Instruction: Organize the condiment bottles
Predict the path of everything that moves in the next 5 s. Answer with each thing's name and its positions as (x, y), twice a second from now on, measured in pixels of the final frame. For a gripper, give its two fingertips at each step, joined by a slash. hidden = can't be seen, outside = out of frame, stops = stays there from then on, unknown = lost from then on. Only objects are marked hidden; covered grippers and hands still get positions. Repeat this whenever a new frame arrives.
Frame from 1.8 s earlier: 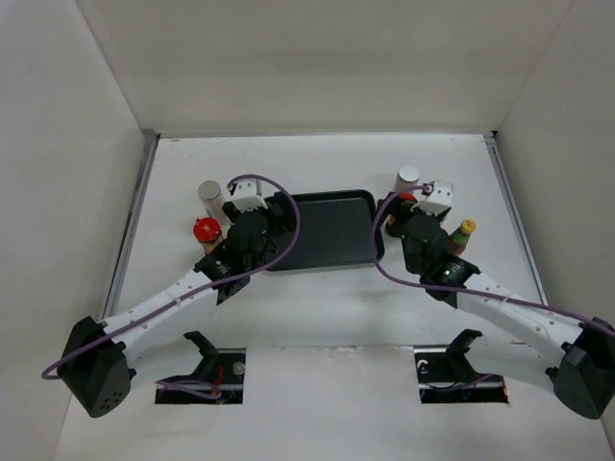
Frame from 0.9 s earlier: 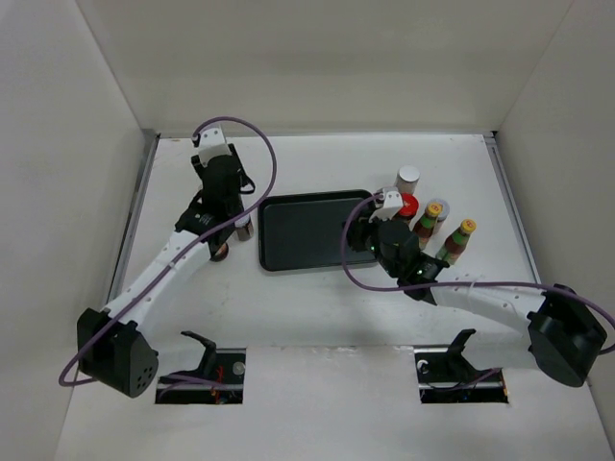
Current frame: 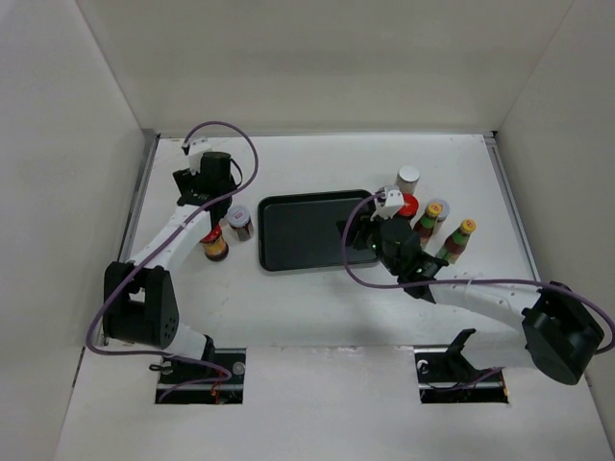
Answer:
red-lidded sauce jar with tab: (210, 239) (210, 239) (210, 239) (210, 239) (210, 239) (210, 239) hidden hidden (218, 246) (266, 233) hidden
robot's left gripper: (194, 195)/(219, 186) (199, 195)/(218, 187) (214, 158)/(236, 151) (268, 178)/(289, 177) (261, 194)/(287, 193) (228, 188)/(265, 179) (188, 237)/(219, 219) (194, 240)/(220, 224) (193, 242)/(216, 230) (255, 229)/(281, 227) (296, 201)/(320, 202)
robot's right gripper: (337, 222)/(351, 220) (336, 224)/(351, 222) (340, 221)/(359, 220) (341, 221)/(361, 220) (342, 220)/(362, 219) (342, 220)/(362, 219) (341, 220)/(362, 220) (341, 220)/(362, 220) (341, 220)/(361, 220) (344, 219)/(365, 219) (349, 217)/(369, 218)

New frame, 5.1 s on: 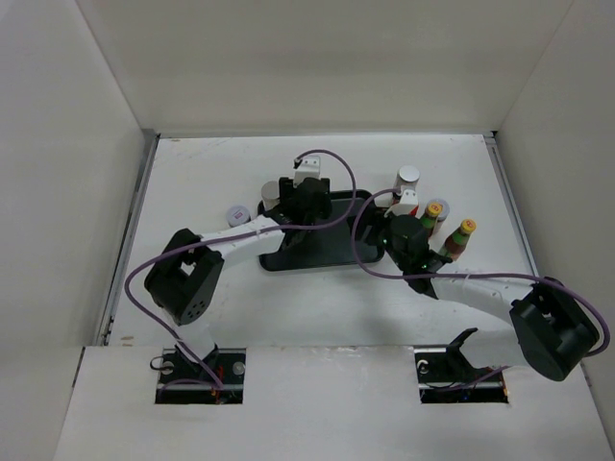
robot's left gripper: (295, 198)/(319, 200) (294, 192)/(317, 193) (296, 178)/(327, 179) (240, 186)/(260, 181) (223, 225)/(250, 217) (228, 222)/(248, 216) (240, 229)/(263, 226) (320, 220)/(342, 224) (324, 198)/(344, 202) (320, 191)/(352, 195) (329, 163)/(367, 165)
robot's right gripper: (349, 217)/(369, 218) (348, 217)/(369, 218) (348, 217)/(369, 218) (352, 217)/(365, 217) (350, 217)/(367, 218) (350, 218)/(367, 219) (350, 218)/(367, 219) (367, 211)/(383, 214) (375, 209)/(391, 213) (374, 208)/(392, 213) (384, 202)/(388, 203)

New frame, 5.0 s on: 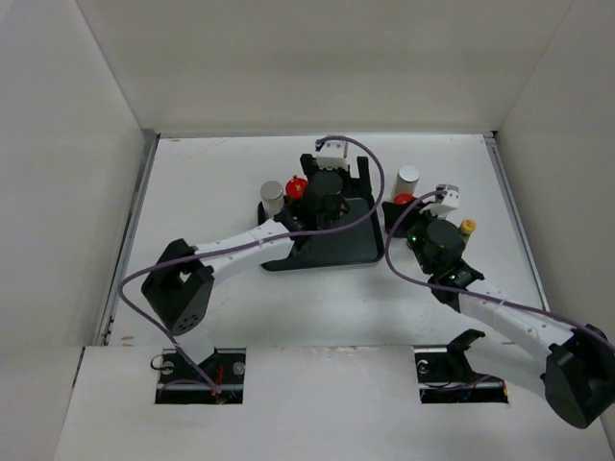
green-labelled bottle with yellow cap: (425, 227) (425, 227) (425, 227) (425, 227) (429, 231) (394, 223) (367, 202) (359, 194) stops
robot's left gripper: (329, 164)/(367, 167) (314, 224)/(331, 228) (257, 241)/(276, 239) (252, 242)/(274, 239) (250, 242)/(275, 238) (244, 242)/(272, 236) (239, 243)/(268, 235) stops
robot's right gripper: (384, 202)/(388, 203) (395, 191)/(408, 195) (423, 190)/(450, 198) (425, 208)/(445, 214) (431, 213)/(444, 217) (397, 206)/(411, 207) (363, 182)/(376, 182) (355, 173)/(370, 173) (397, 153)/(407, 155) (395, 170)/(424, 175) (395, 167)/(421, 171)

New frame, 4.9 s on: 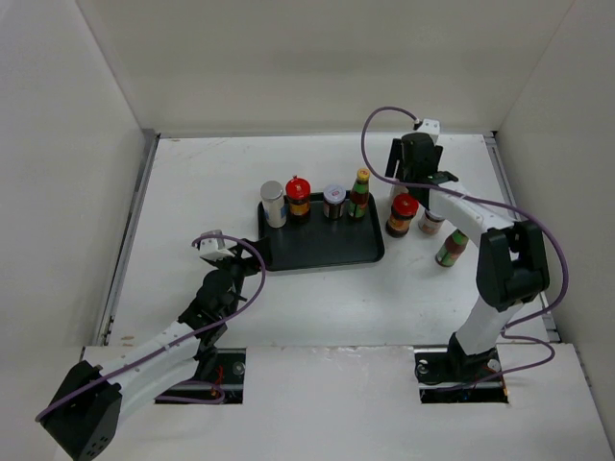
tall white shaker with blue label: (404, 187) (408, 181) (358, 202) (304, 226) (275, 237) stops
red-lidded sauce jar: (402, 215) (402, 215) (402, 215) (402, 215) (402, 215) (402, 215) (402, 215) (401, 215) (395, 214) (359, 212) hidden
robot's left gripper: (241, 243)/(267, 237) (239, 243)/(266, 236) (229, 242)/(256, 231) (219, 243)/(243, 228) stops
robot's right gripper: (395, 166)/(421, 170) (400, 169)/(421, 173) (390, 141)/(415, 143) (284, 225)/(305, 217) (260, 222)/(280, 214) (265, 220)/(293, 209) (389, 187)/(415, 193) (390, 207)/(421, 212) (392, 210)/(416, 213) (352, 202)/(378, 200) (296, 226)/(319, 219)

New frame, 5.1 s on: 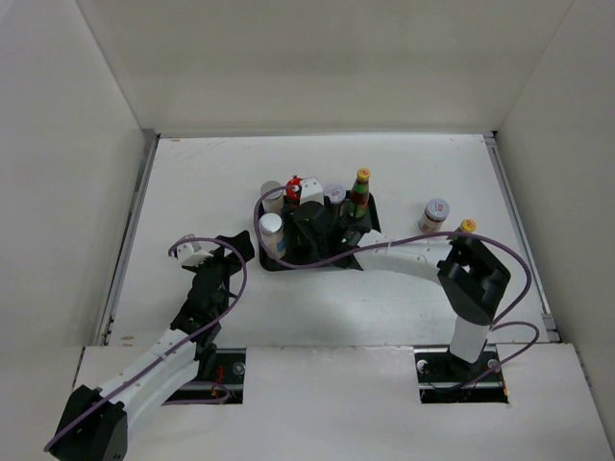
green-labelled bottle with yellow cap: (455, 243) (455, 243) (455, 243) (455, 243) (455, 243) (441, 238) (369, 223) (336, 231) (326, 227) stops
robot's right gripper: (291, 228)/(315, 220) (288, 221)/(319, 213) (426, 192)/(437, 195) (454, 213)/(481, 226) (462, 222)/(477, 231) (455, 221)/(468, 226) (366, 201)/(380, 201) (329, 206)/(343, 205) (311, 204)/(337, 201) (411, 187)/(421, 191) (423, 208)/(449, 221)

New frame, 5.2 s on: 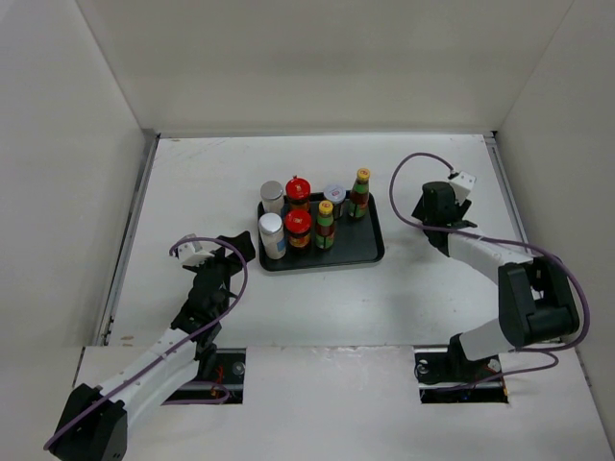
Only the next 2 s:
small pale jar with white lid: hidden (431, 218) (386, 223) (362, 229) (357, 229)
robot's right gripper: (425, 208)/(446, 218) (425, 209)/(445, 218) (378, 209)/(399, 212) (352, 219)/(374, 220) (350, 206)/(381, 209)

